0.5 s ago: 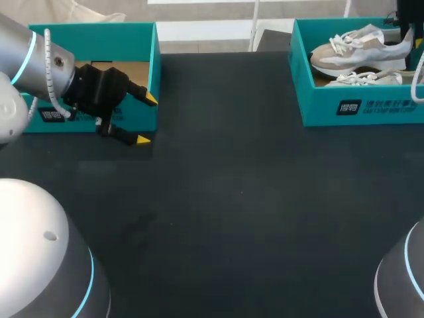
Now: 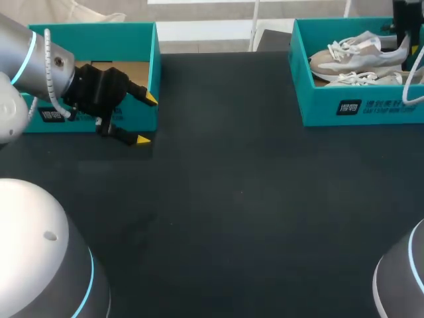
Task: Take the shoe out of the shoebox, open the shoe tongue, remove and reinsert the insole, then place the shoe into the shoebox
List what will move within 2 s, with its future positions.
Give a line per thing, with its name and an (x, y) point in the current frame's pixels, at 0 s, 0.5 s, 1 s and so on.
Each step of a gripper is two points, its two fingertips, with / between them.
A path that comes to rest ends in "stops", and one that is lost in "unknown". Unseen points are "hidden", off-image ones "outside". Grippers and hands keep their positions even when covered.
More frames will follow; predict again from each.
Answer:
robot's right gripper: (405, 57)/(410, 56) (402, 61)/(409, 60) (397, 54)/(413, 53) (394, 38)/(416, 39) (389, 36)/(421, 39)

